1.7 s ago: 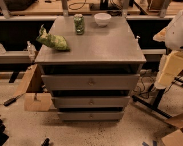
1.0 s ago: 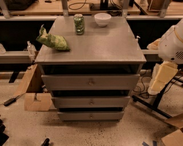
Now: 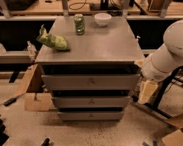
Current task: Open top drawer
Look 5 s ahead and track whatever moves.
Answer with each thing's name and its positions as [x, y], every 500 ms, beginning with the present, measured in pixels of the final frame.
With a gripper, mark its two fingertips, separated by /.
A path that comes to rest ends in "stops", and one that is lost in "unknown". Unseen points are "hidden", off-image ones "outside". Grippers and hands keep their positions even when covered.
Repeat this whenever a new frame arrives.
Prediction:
robot gripper with yellow fingers: [141, 103]/[135, 63] [141, 102]/[133, 65] [139, 102]/[131, 67] [136, 102]/[129, 68] [134, 101]/[127, 69] [131, 100]/[125, 69] [129, 98]/[122, 69] [128, 97]/[122, 69] [124, 94]/[121, 72] [122, 91]/[121, 75] [122, 89]/[121, 77]

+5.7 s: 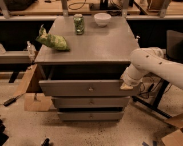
gray wooden drawer: [91, 81] [91, 82] [91, 83] [91, 84] [91, 85] [91, 87] stops
robot gripper with yellow fingers: [122, 88]/[121, 78] [122, 89]/[121, 80] [123, 90]/[121, 82] [124, 91]/[122, 84] [125, 92]/[123, 86] [126, 93]/[124, 88] [127, 96]/[124, 87] [128, 99]/[124, 85] [129, 102]/[124, 83] [130, 105]/[123, 79] [130, 107]/[123, 75]

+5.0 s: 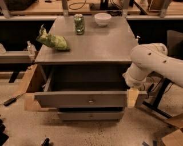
gray wooden drawer: [91, 87] [91, 88] [91, 89] [91, 95] [91, 97] stops
robot gripper with yellow fingers: [130, 107]/[123, 75] [130, 108]/[125, 85] [129, 108]/[126, 95] [133, 110]/[130, 100] [134, 110]/[131, 102] [133, 109]/[130, 101] [130, 110]/[126, 92] [128, 112]/[121, 81] [127, 109]/[121, 83] [125, 104]/[121, 91] [125, 106]/[123, 101]

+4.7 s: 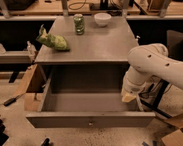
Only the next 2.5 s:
robot gripper with yellow fingers: [124, 101]/[122, 94] [125, 109]/[123, 104] [126, 113]/[123, 109] [126, 115]/[123, 111] [126, 116]/[123, 108] [126, 117]/[123, 106]

